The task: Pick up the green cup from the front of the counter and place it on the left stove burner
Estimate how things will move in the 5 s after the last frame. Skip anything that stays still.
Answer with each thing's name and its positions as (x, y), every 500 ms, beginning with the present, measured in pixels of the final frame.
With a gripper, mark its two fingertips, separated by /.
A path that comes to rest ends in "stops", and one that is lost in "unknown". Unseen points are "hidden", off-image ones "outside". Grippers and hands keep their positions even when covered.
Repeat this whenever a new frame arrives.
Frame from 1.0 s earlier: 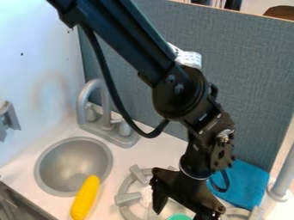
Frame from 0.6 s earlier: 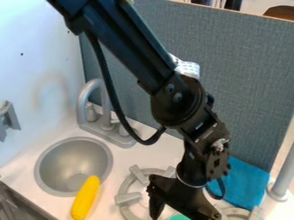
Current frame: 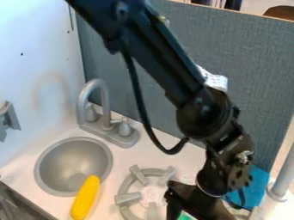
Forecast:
green cup: (179, 218) (179, 218) (179, 218) (172, 210) (161, 196) (151, 182) (151, 171) (151, 173) (154, 181) (155, 182) (153, 184)
black robot gripper: (171, 218)/(210, 218) (174, 218)/(213, 218) (178, 218)/(205, 218) (177, 213)/(191, 214) (167, 202)/(176, 204) (159, 190)/(163, 194) (156, 177)/(161, 180) (156, 177)/(160, 180) (160, 184)/(165, 187) (161, 188)/(168, 192) (152, 186)/(168, 198)

